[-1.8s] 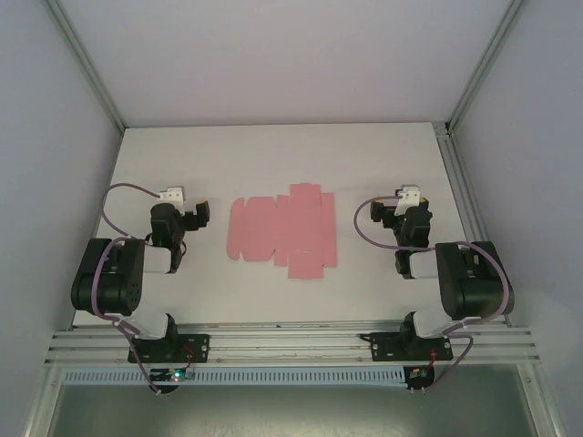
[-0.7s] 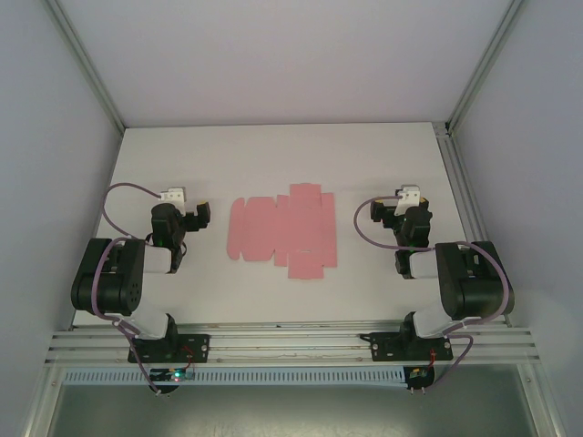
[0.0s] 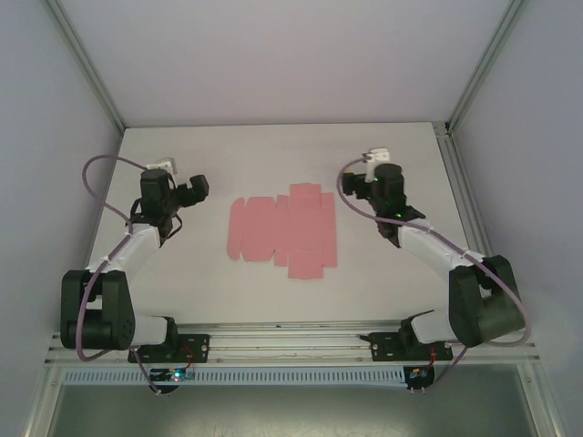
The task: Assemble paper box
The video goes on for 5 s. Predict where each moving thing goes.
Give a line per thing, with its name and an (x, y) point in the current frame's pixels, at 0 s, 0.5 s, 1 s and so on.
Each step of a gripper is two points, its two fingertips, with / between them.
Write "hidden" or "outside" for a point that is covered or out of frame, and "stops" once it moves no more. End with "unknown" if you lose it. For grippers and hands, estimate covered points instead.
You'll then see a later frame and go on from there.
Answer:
pink paper box: (284, 229) (284, 229) (283, 226) (285, 221) (288, 205) (291, 186) (278, 168) (274, 167) (272, 166) (271, 165) (272, 174)
robot's left gripper: (171, 186)/(200, 177) (212, 228)/(235, 214) (230, 229)/(249, 215) (243, 217)/(254, 206) (250, 210)/(250, 210) (248, 192)/(248, 192) (230, 186)/(230, 187) (225, 188)/(225, 189) (222, 191)/(223, 192) (220, 189)/(221, 189) (217, 191)/(219, 191)
robot's right gripper: (348, 169)/(379, 166) (307, 212)/(318, 212) (310, 210)/(321, 211) (311, 207)/(320, 208) (311, 214)/(326, 214) (337, 201)/(351, 201) (334, 197)/(340, 188) (330, 192)/(337, 182) (328, 183)/(330, 180) stops

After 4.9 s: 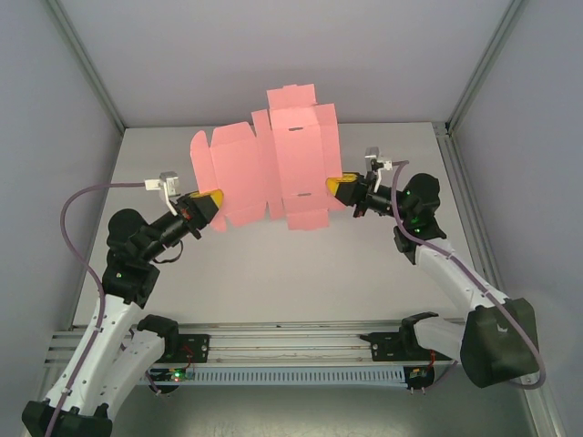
pink paper box: (270, 164) (282, 212) (295, 261) (295, 264) (290, 260) (285, 259) (281, 258) (276, 242) stops
robot's left gripper: (219, 189)/(219, 190) (174, 203)/(202, 194) (175, 199)/(205, 189) (217, 218)/(243, 217) (241, 213)/(264, 217) (236, 207)/(264, 207) (201, 209)/(232, 201) (188, 233)/(216, 219) (203, 232)/(227, 218) (222, 228)/(242, 220) (235, 224)/(261, 221)
robot's right gripper: (327, 181)/(327, 181) (316, 203)/(316, 203) (318, 222)/(318, 222) (307, 217)/(307, 217) (305, 217)/(305, 217) (304, 216)/(304, 216) (300, 215)/(300, 214) (300, 206)/(300, 206) stops

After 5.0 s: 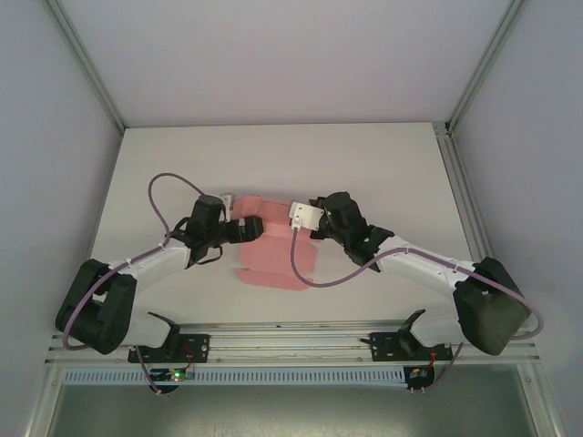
robot's left gripper: (235, 224)/(261, 221) (203, 225)/(235, 218) (174, 234)/(201, 216) (206, 201)/(225, 191) (237, 211)/(249, 209) (249, 214)/(260, 216) (251, 227)/(262, 231) (253, 220)/(265, 224) (257, 216)/(263, 218) (264, 213)/(266, 213) (265, 213)/(267, 213)
robot's right gripper: (305, 205)/(305, 205) (304, 206)/(304, 206) (301, 202)/(301, 202) (298, 205)/(298, 204) (299, 206)/(299, 205) (301, 208)/(301, 208) (300, 211)/(300, 211) (299, 213)/(299, 213) (297, 217)/(297, 216) (303, 218)/(303, 218) (305, 219)/(305, 216)

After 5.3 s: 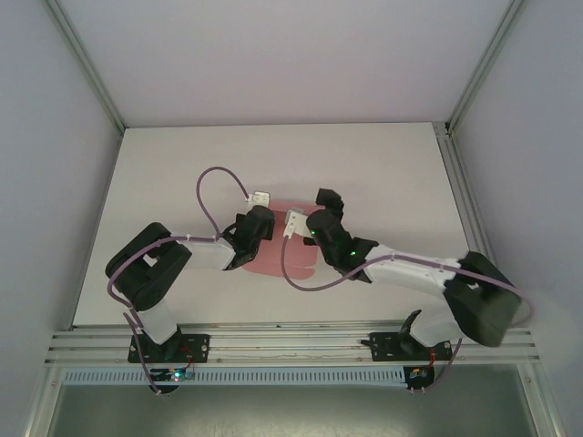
pink paper box: (284, 237) (279, 239) (277, 236) (276, 233) (278, 213) (281, 198) (282, 198) (283, 204) (281, 216) (278, 221) (274, 227)
robot's left gripper: (260, 210)/(262, 210) (252, 206)/(254, 207) (247, 201)/(249, 201) (250, 206)/(252, 206) (240, 190)/(242, 190) (247, 182)/(248, 181) (250, 180)/(251, 180) (250, 184)/(251, 183) (252, 190)/(253, 190) (251, 195)/(252, 194) (250, 197)/(251, 197)
robot's right gripper: (309, 220)/(319, 193) (322, 202)/(349, 175) (309, 206)/(335, 179) (299, 206)/(326, 184) (349, 188)/(382, 181) (323, 182)/(337, 191) (300, 179)/(311, 183) (304, 187)/(324, 186) (343, 184)/(366, 175) (321, 189)/(334, 181) (296, 212)/(307, 197)

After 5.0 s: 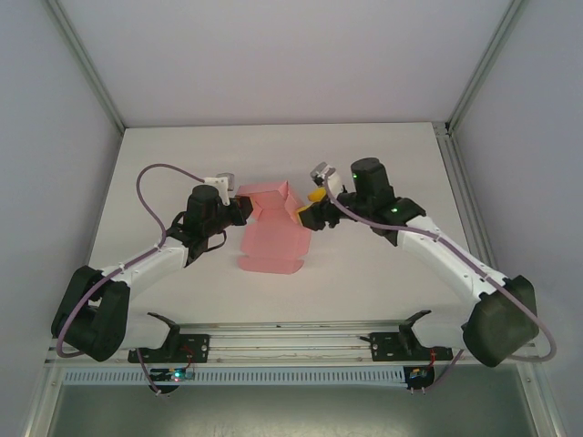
pink paper box: (274, 227) (275, 225) (285, 214) (290, 204) (261, 219) (241, 228) (232, 228) (247, 244) stops
robot's left gripper: (250, 197)/(251, 197) (249, 198)/(251, 198) (252, 197)/(254, 197) (252, 195)/(253, 194) (238, 185)/(240, 185) (244, 180)/(244, 182) (270, 229)/(269, 230) (297, 229)/(273, 248) (275, 132)/(295, 162) (171, 192)/(205, 185) (156, 205)/(190, 193)
robot's right gripper: (295, 212)/(307, 197) (285, 207)/(297, 193) (302, 177)/(302, 177) (303, 167)/(303, 166) (294, 200)/(324, 176) (351, 189)/(386, 176) (354, 200)/(386, 189) (363, 196)/(396, 189) (343, 200)/(371, 190) (281, 212)/(286, 184) (268, 216)/(268, 214)

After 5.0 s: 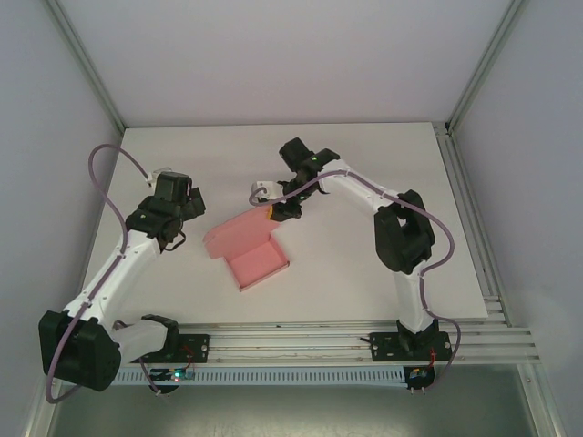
pink paper box: (247, 244) (275, 235) (290, 224) (287, 209) (284, 194) (285, 197) (281, 213) (277, 220) (277, 221) (277, 223) (277, 226)
robot's left gripper: (156, 205)/(190, 194) (201, 186)/(232, 192) (253, 197)/(262, 208) (264, 208)/(264, 208) (264, 170)/(264, 170) (266, 175)/(266, 175) (263, 202)/(268, 203) (244, 211)/(274, 213) (229, 187)/(261, 182) (237, 206)/(266, 199) (245, 221)/(269, 217)
robot's right gripper: (268, 216)/(267, 213) (308, 209)/(308, 209) (318, 210)/(318, 210) (317, 203)/(317, 203) (310, 184)/(311, 184) (308, 186)/(309, 186) (307, 204)/(307, 204) (303, 207)/(303, 207) (300, 208)/(300, 208) (294, 219)/(302, 216) (291, 255)/(317, 233)

